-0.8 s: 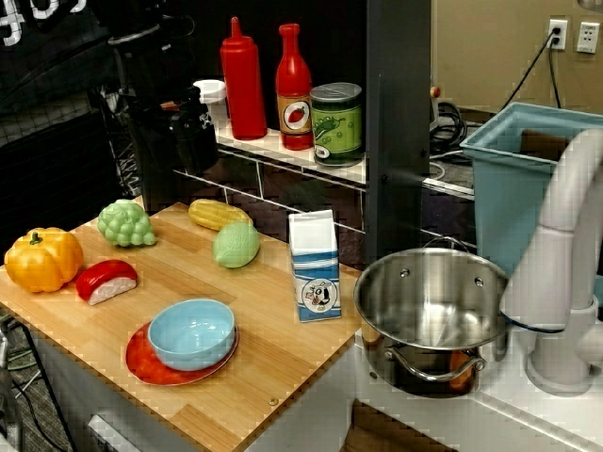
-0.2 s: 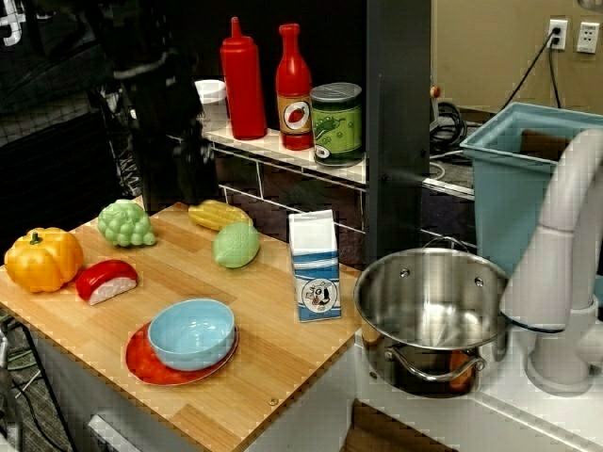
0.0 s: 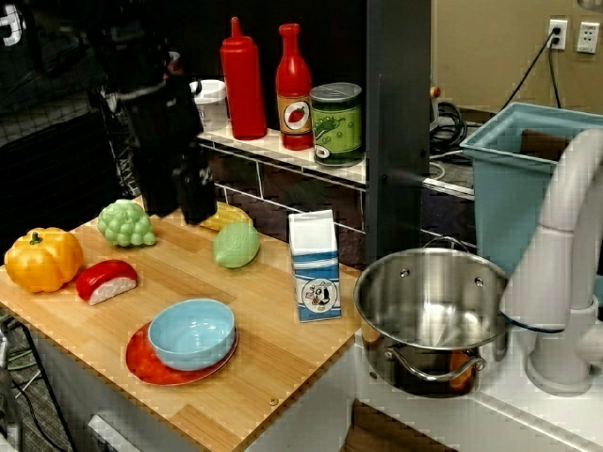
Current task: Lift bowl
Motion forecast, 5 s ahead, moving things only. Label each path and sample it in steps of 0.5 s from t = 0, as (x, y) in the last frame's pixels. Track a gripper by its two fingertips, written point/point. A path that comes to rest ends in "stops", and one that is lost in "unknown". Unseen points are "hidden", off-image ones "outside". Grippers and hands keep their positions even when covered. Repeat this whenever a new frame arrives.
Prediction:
light blue bowl: (191, 334) (191, 334) (191, 334) (191, 334) (191, 334) (189, 334) (187, 330) (179, 324) (174, 316) (174, 268) (175, 205)
black robot gripper: (161, 215)/(196, 223) (152, 252)/(186, 266) (148, 282)/(180, 300) (140, 291)/(171, 311) (135, 295)/(167, 316) (134, 305)/(166, 326) (140, 312)/(165, 327) (145, 316)/(159, 324) (141, 307)/(153, 315) (142, 262)/(153, 269) (144, 201)/(155, 207)

